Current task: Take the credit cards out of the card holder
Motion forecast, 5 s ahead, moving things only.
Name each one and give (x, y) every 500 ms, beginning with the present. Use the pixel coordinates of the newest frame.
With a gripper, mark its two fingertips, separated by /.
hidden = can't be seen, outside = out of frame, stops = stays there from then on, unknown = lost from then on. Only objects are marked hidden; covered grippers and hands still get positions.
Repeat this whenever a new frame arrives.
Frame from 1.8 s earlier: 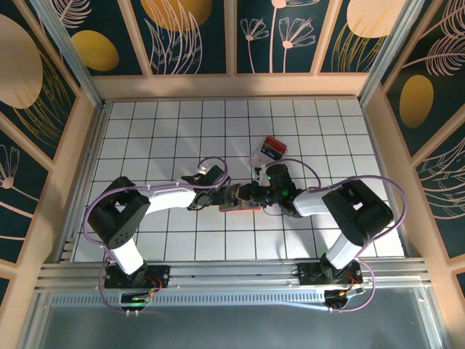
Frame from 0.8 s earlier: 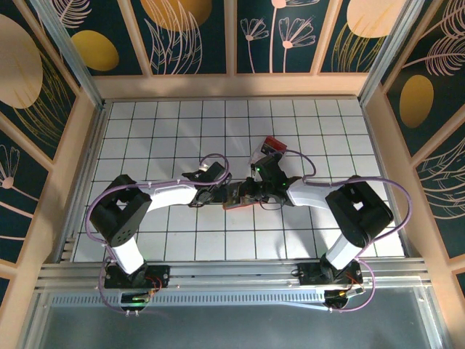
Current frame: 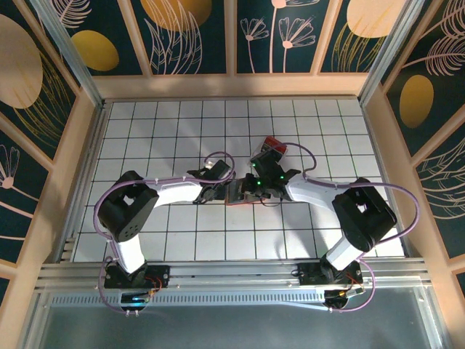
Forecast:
orange card holder: (244, 191) (244, 190) (244, 190) (243, 190) (243, 190) (241, 189) (234, 186) stops
first black credit card: (236, 190) (235, 188) (237, 188) (238, 188) (240, 187) (244, 183) (258, 168) (266, 159) (269, 155) stops
robot's left gripper: (206, 189)/(219, 190) (206, 186)/(224, 186) (211, 184)/(228, 184) (214, 183)/(228, 183) (214, 183)/(229, 183) (214, 181)/(227, 181) (206, 175)/(220, 176) (202, 170)/(223, 172) stops
robot's right gripper: (244, 189)/(244, 189) (241, 188)/(242, 188) (242, 188)/(242, 188) (246, 187)/(247, 187) (243, 189)/(245, 189) (249, 184)/(249, 184) (261, 160)/(261, 160) (268, 151)/(268, 151) (271, 146)/(271, 146) (271, 150)/(271, 150) (270, 152)/(270, 151)

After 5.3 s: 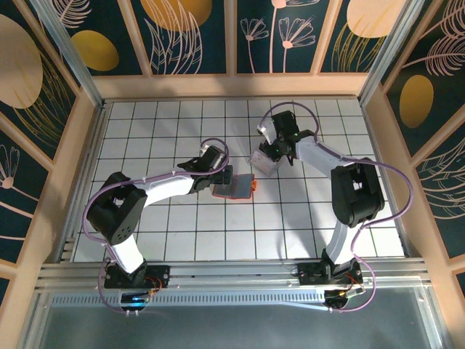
orange card holder: (234, 186) (234, 186) (234, 186) (233, 186) (233, 186) (233, 186) (238, 193) (238, 195) (239, 193) (243, 192) (246, 190)
robot's left gripper: (201, 170)/(225, 171) (197, 170)/(221, 170) (169, 178)/(191, 168) (160, 182)/(182, 170) (160, 182)/(182, 170) (160, 182)/(182, 170) (166, 182)/(188, 171) (178, 187)/(201, 180) (181, 184)/(205, 178) (202, 186)/(226, 188) (203, 188)/(228, 189)
robot's right gripper: (269, 150)/(272, 148) (271, 141)/(275, 140) (229, 172)/(240, 171) (217, 186)/(231, 184) (216, 187)/(231, 185) (223, 187)/(230, 186) (231, 196)/(234, 195) (234, 192)/(239, 190) (238, 188)/(243, 186) (245, 185)/(251, 184) (252, 183)/(260, 183)

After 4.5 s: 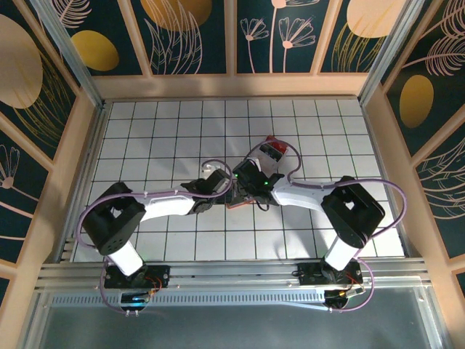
robot's left gripper: (202, 187)/(226, 188) (203, 188)/(228, 189) (204, 186)/(228, 188) (205, 184)/(229, 186) (203, 185)/(227, 185) (210, 182)/(234, 183) (222, 176)/(246, 178) (222, 178)/(245, 180) (221, 175)/(245, 176) (200, 190)/(224, 190) (200, 190)/(224, 190)
robot's right gripper: (245, 185)/(251, 184) (252, 183)/(260, 183) (260, 182)/(268, 183) (267, 171)/(274, 173) (260, 172)/(268, 174) (251, 174)/(257, 175) (256, 179)/(257, 179) (256, 184)/(256, 184) (259, 192)/(259, 192) (258, 192)/(258, 192) (245, 177)/(245, 177)

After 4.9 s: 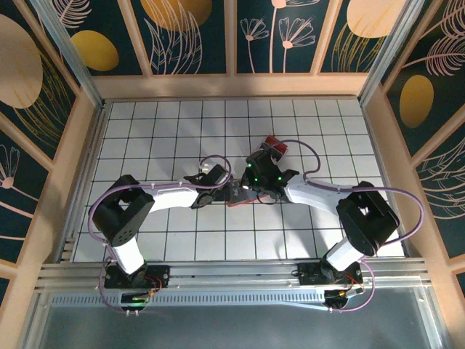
second black credit card: (236, 192) (237, 192) (237, 192) (235, 193) (234, 194) (234, 193) (233, 192) (234, 191) (236, 191) (241, 189) (247, 187)
robot's right gripper: (246, 180)/(246, 180) (243, 185)/(244, 186) (242, 188)/(245, 189) (241, 189)/(245, 190) (239, 191)/(242, 191) (239, 192)/(241, 193) (236, 188)/(238, 189) (234, 188)/(236, 189) (238, 187)/(239, 188) (246, 187)/(246, 187) (251, 185)/(251, 185)

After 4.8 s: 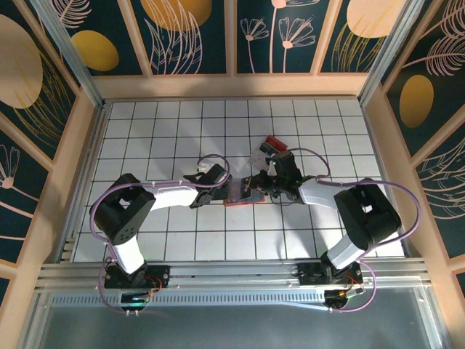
second black credit card: (246, 188) (250, 187) (257, 173) (264, 159) (268, 151) stops
robot's left gripper: (196, 189)/(220, 188) (196, 188)/(220, 187) (195, 185)/(219, 184) (194, 184)/(218, 184) (194, 184)/(219, 184) (194, 184)/(218, 184) (194, 184)/(219, 184) (195, 184)/(219, 184) (195, 184)/(219, 184) (195, 185)/(219, 183) (190, 186)/(213, 179)
robot's right gripper: (250, 185)/(250, 185) (253, 184)/(254, 184) (263, 153)/(263, 153) (270, 144)/(270, 144) (270, 144)/(271, 144) (271, 147)/(271, 147) (269, 153)/(269, 153) (270, 149)/(275, 147) (251, 167)/(256, 167) (233, 192)/(243, 192) (225, 192)/(240, 191)

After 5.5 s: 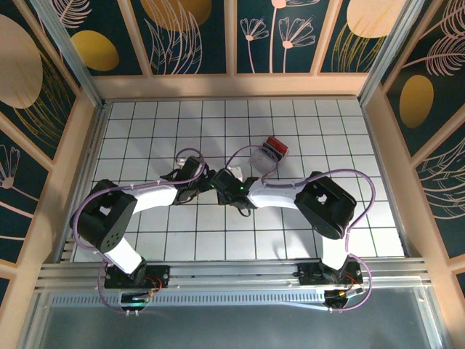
robot's left gripper: (190, 186)/(212, 179) (190, 186)/(212, 179) (193, 186)/(217, 186) (193, 186)/(217, 186) (193, 186)/(217, 186) (202, 182)/(226, 183) (216, 179)/(240, 182) (218, 179)/(242, 182) (216, 174)/(240, 177) (218, 181)/(242, 184) (218, 182)/(242, 185)
robot's right gripper: (224, 194)/(240, 192) (231, 192)/(236, 192) (233, 193)/(238, 192) (239, 188)/(246, 188) (254, 189)/(261, 190) (255, 181)/(263, 182) (266, 176)/(269, 177) (264, 177)/(264, 178) (257, 174)/(257, 174) (255, 175)/(255, 175) (254, 183)/(254, 183)

